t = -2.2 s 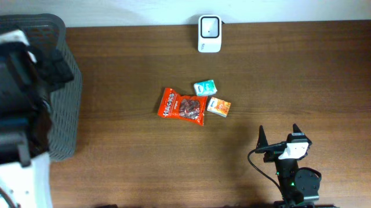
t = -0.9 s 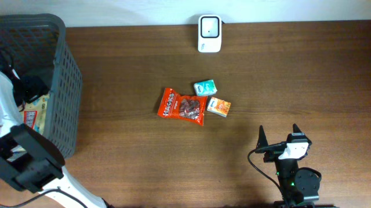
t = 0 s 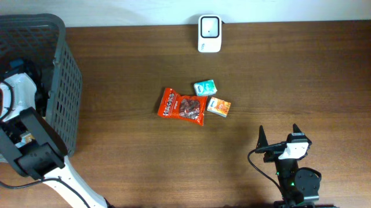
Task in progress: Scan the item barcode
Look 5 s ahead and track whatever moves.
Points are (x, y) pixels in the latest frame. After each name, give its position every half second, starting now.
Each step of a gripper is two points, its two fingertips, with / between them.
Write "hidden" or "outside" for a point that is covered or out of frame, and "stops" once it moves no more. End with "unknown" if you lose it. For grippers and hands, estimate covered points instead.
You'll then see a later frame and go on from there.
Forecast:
cream wipes packet with blue edges: (27, 121) (25, 122) (35, 110) (62, 78) (89, 46) (160, 59) (205, 94) (212, 101) stops
robot's left gripper: (28, 128)/(56, 117) (36, 129)/(47, 123) (39, 126)/(39, 126) (32, 88)/(32, 88) (32, 37)/(32, 37) (169, 58)/(169, 58) (203, 93)/(207, 94) (190, 82)/(210, 91) (158, 50)/(190, 59) (121, 46)/(160, 56) (99, 76)/(135, 76)

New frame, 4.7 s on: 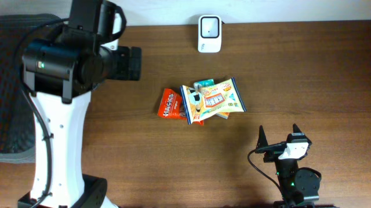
robot's left gripper: (93, 60)/(133, 63) (101, 79)/(136, 79) stops
robot's right gripper: (263, 127)/(293, 125) (263, 126)/(294, 125) (253, 137)/(271, 120) (292, 147)/(311, 121) (251, 58)/(281, 46) (200, 107)/(226, 88) (185, 119)/(205, 103) (180, 119)/(199, 102) (185, 116)/(204, 99) (189, 116)/(207, 101) (208, 106)/(211, 104)

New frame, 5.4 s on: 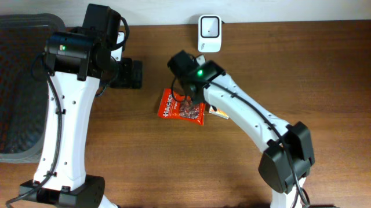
cream wipes packet with blue edges: (214, 88) (217, 85) (219, 82) (219, 80) (213, 83) (225, 84) (229, 87) stops
red Hacks candy bag: (183, 107) (183, 107) (183, 107) (182, 107) (178, 110) stops
teal tissue pack: hidden hidden hidden (193, 87) (185, 87) stops
orange tissue pack: (220, 109) (220, 109) (220, 109) (219, 110) (217, 112) (220, 114) (220, 114) (220, 114) (212, 118) stops
robot's right gripper: (211, 88)/(211, 88) (196, 79)/(196, 79) (234, 70)/(234, 70) (203, 74)/(203, 74) (187, 72)/(187, 72) (246, 73)/(254, 75) (242, 86)/(259, 88) (226, 107)/(230, 107) (209, 125)/(211, 125) (194, 85)/(196, 85) (190, 79)/(190, 79)

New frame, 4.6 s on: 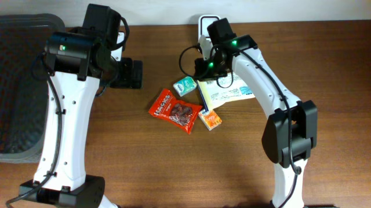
red Hacks candy bag: (175, 111) (175, 111) (171, 121) (173, 121) (164, 132) (159, 138) (158, 139) (148, 147) (144, 150) stops
teal tissue pack: (185, 86) (185, 86) (158, 103) stops
orange tissue pack: (210, 119) (210, 119) (210, 119) (210, 119) (210, 119) (210, 119) (209, 119) (179, 128) (173, 131) stops
robot's right gripper: (195, 77)/(197, 77) (190, 82)/(190, 82) (164, 104)/(164, 104) (194, 90)/(194, 90) (177, 117)/(177, 117) (200, 111)/(200, 111) (218, 118)/(218, 118) (182, 126)/(182, 126) (192, 103)/(198, 103) (230, 72)/(230, 72) (194, 102)/(194, 102)

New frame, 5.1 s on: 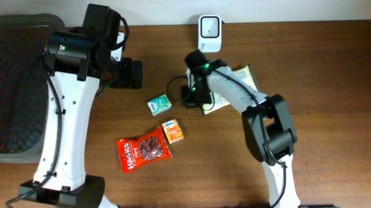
cream wipes packet with blue edges: (227, 90) (226, 91) (219, 94) (199, 103) (198, 103) (198, 103) (198, 103) (198, 103) (198, 103) (201, 103) (203, 103)
teal tissue pack: (159, 105) (159, 105) (159, 105) (154, 106) (151, 107) (151, 107) (151, 107) (151, 107) hidden hidden hidden
robot's left gripper: (101, 79)/(136, 79) (101, 79)/(136, 79) (101, 79)/(136, 79) (101, 79)/(136, 79) (101, 79)/(136, 79) (100, 80)/(136, 81) (108, 74)/(143, 73) (134, 91)/(163, 90) (160, 112)/(180, 111) (167, 118)/(188, 110) (170, 114)/(189, 103)
robot's right gripper: (186, 107)/(186, 107) (230, 77)/(230, 77) (229, 90)/(229, 90) (217, 96)/(218, 96) (250, 71)/(277, 75) stops

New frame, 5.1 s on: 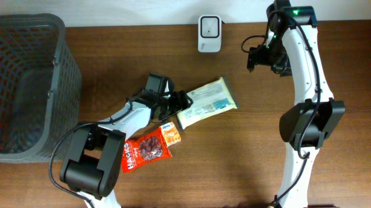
cream wipes packet with blue edges: (204, 103) (192, 94) (180, 86) (165, 81) (170, 93) (194, 99) (185, 99) (180, 96) (175, 95) (174, 94) (173, 92)
teal tissue pack: hidden hidden hidden (149, 108) (142, 110) (138, 112) (138, 112) hidden hidden hidden hidden
robot's left gripper: (176, 111)/(192, 103) (183, 109)/(183, 109) (188, 91)/(188, 91) (167, 74)/(167, 74) (158, 70)/(158, 70) (189, 97)/(189, 97) (169, 74)/(169, 74) (171, 77)/(171, 77) (167, 77)/(167, 77) (169, 78)/(169, 78) (179, 73)/(179, 73)
robot's right gripper: (251, 71)/(279, 75) (251, 71)/(279, 75) (251, 71)/(279, 75) (251, 71)/(279, 75) (251, 71)/(279, 75) (251, 71)/(279, 75) (251, 67)/(278, 71) (245, 63)/(264, 67) (213, 83)/(213, 83) (171, 95)/(171, 95) (172, 96)/(172, 96)

